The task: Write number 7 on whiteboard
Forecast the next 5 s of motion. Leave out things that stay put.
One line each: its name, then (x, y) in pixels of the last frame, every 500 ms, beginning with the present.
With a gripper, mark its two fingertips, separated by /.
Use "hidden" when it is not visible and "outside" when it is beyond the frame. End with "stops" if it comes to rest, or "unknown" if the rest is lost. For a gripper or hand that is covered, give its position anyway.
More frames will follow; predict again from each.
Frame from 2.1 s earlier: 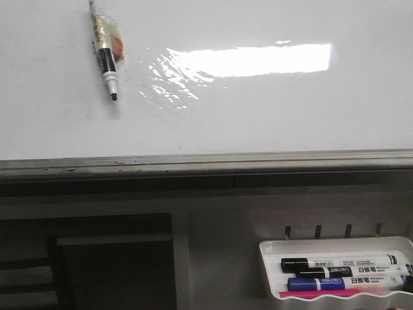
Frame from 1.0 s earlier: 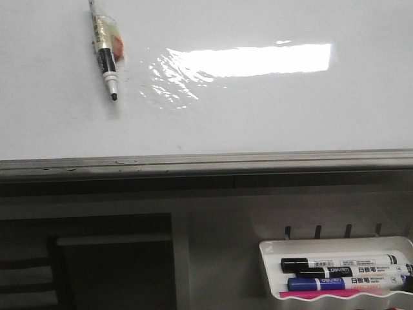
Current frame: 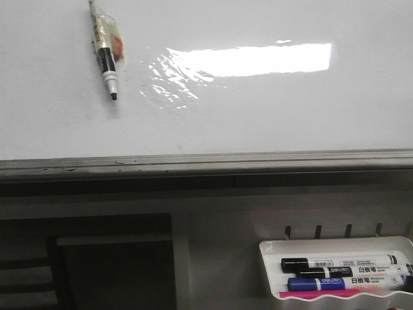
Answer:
black whiteboard marker with taped red magnet: (105, 45) (105, 45) (105, 45) (105, 44) (107, 44) (109, 37) (144, 49) (192, 84) (208, 84) (209, 75) (235, 31)
left gripper: outside outside outside (29, 43)/(22, 48) (91, 57)/(75, 62) (116, 57)/(98, 59) (135, 83)/(119, 78) (166, 133)/(150, 122) (183, 129)/(166, 118) (175, 109)/(158, 98) (151, 32)/(132, 21)
right gripper: outside outside outside outside outside outside outside (316, 58)/(296, 7) (256, 96)/(218, 40) (247, 69)/(233, 46) (257, 32)/(244, 12)

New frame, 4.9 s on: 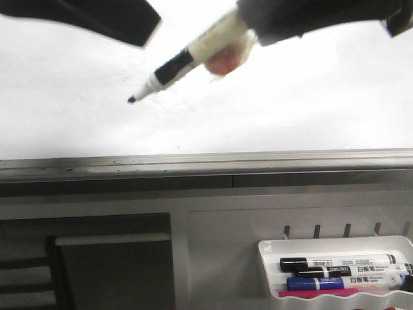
black whiteboard marker with taped red magnet: (218, 39) (300, 0) (269, 9) (238, 18) (235, 24) (265, 37) (262, 48) (247, 27) (245, 21) (246, 31) (242, 31)
left gripper: (151, 32)/(132, 21) outside outside outside outside outside outside (213, 67)/(197, 36) (223, 84)/(194, 41) (226, 92)/(199, 56) (222, 91)/(202, 66)
right gripper: (257, 32)/(244, 12) outside outside outside (262, 22)/(247, 13) (295, 36)/(281, 26) (300, 45)/(286, 34) (296, 20)/(283, 10) (297, 13)/(283, 0) (296, 23)/(279, 5) (294, 32)/(275, 4)

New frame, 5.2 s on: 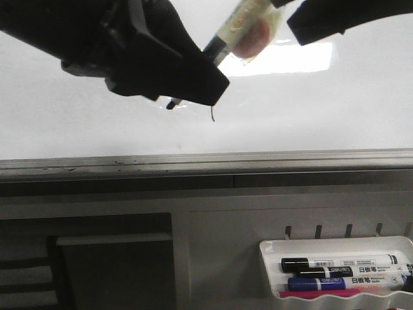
black whiteboard marker with taped red magnet: (240, 28) (54, 5) (65, 43) (73, 52) stops
left gripper: (221, 92)/(201, 68) (66, 31)/(46, 34) (72, 79)/(54, 81) (90, 87)/(63, 93) (28, 25)/(13, 29) outside outside outside outside outside outside

